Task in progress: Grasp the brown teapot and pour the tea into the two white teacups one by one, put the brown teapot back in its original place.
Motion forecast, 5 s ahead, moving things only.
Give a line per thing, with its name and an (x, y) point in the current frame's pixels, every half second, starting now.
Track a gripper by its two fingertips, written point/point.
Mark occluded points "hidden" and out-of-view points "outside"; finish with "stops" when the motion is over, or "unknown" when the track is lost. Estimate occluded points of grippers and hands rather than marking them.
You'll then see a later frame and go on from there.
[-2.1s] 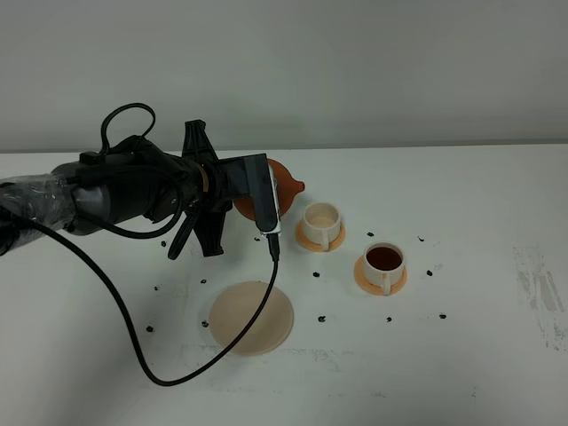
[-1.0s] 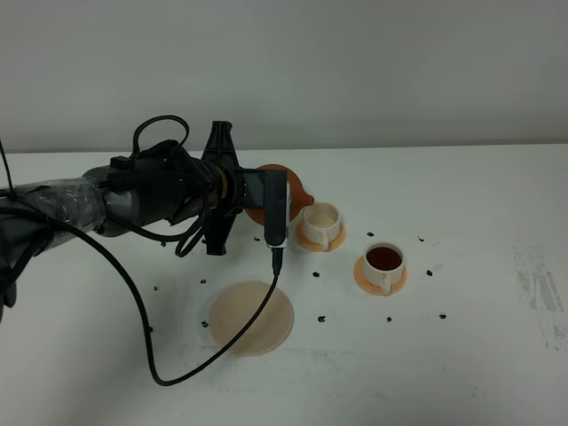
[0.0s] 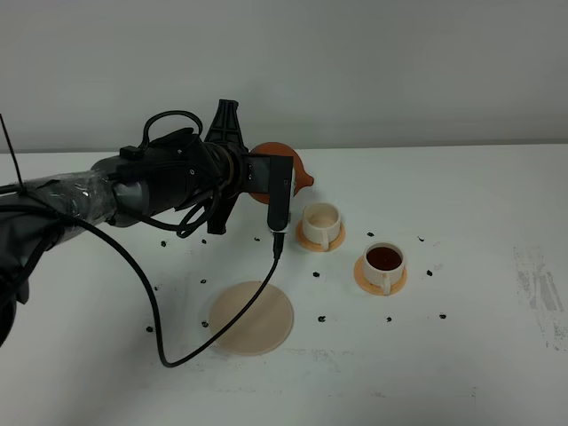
brown teapot: (274, 174) (277, 183) (279, 183) (280, 180) (285, 177) (287, 175) (289, 174) (289, 172) (288, 169) (290, 167) (292, 167)
black robot gripper: (247, 170)/(246, 179) (252, 175)/(250, 185) (254, 174)/(251, 184) (257, 171)/(253, 180) (263, 166)/(259, 175) (267, 164)/(262, 173) (269, 163)/(264, 171) (270, 160)/(264, 168) (270, 158)/(264, 166) (272, 156)/(265, 164) (275, 155)/(267, 162)

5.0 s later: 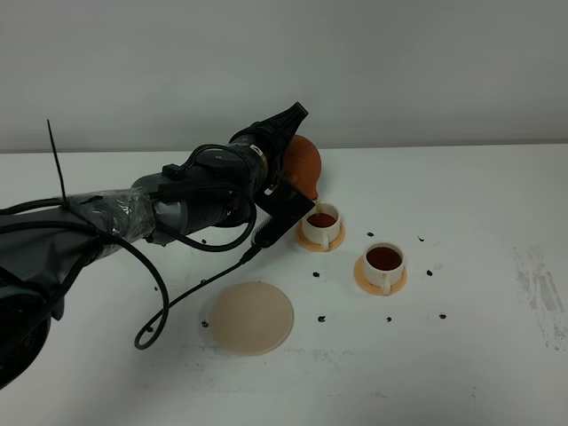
brown teapot: (292, 166) (295, 173) (295, 173) (295, 172) (297, 172) (295, 169) (277, 154) (244, 195) (216, 210) (221, 237) (202, 233)
black robot gripper: (274, 154)/(267, 162) (278, 160)/(271, 167) (279, 160)/(271, 166) (279, 159)/(271, 165) (282, 159)/(274, 165) (277, 158)/(270, 165) (250, 151)/(247, 161) (215, 195)/(219, 204) (185, 215)/(192, 223) (190, 242)/(197, 249) (166, 240)/(174, 248)

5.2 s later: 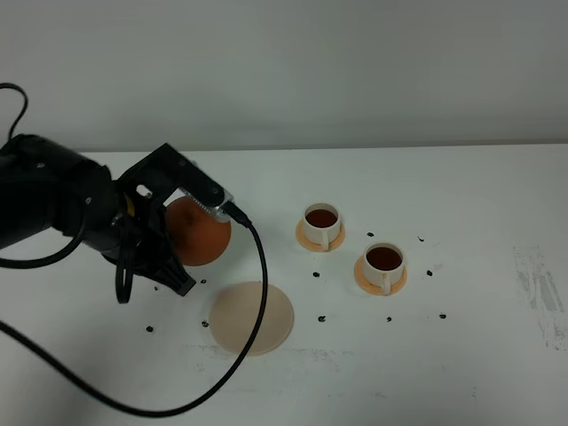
brown teapot: (194, 232) (170, 274) (192, 287) (215, 298) (236, 308) (238, 309) stops
black robot gripper: (157, 240)/(164, 248) (128, 287)/(136, 296) (152, 301)/(160, 309) (177, 314)/(185, 321) (199, 324)/(207, 331) (201, 325)/(209, 332) (203, 327)/(211, 334) (181, 288)/(209, 317) (161, 227)/(185, 242) outside outside

